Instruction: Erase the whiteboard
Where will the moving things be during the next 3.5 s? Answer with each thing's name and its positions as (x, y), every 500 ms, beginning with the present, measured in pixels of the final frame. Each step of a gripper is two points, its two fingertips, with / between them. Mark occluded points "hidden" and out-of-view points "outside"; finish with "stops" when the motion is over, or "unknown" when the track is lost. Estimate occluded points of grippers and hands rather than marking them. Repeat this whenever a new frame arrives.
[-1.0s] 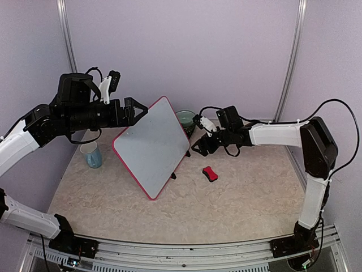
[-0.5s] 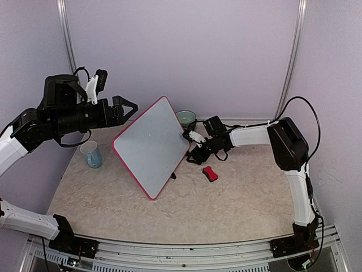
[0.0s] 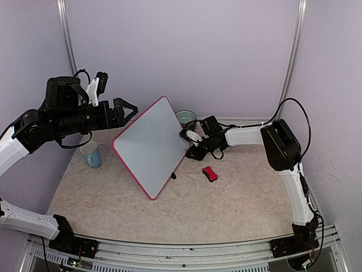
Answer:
red-framed whiteboard: (153, 147) (164, 142) (184, 133) (190, 130) stops
robot's left gripper: (116, 114)/(137, 109) (116, 114)/(137, 109) (120, 114)/(141, 110) (120, 114)/(141, 110) (120, 127)/(141, 124) (110, 152)/(131, 150) (98, 146)/(116, 140) (96, 151)/(115, 145)
robot's right gripper: (188, 156)/(190, 153) (198, 159)/(199, 158) (214, 164)/(216, 164) (214, 163)/(222, 164) (216, 167)/(237, 169) (237, 154)/(257, 156) (257, 148)/(277, 149) (262, 145)/(282, 146)

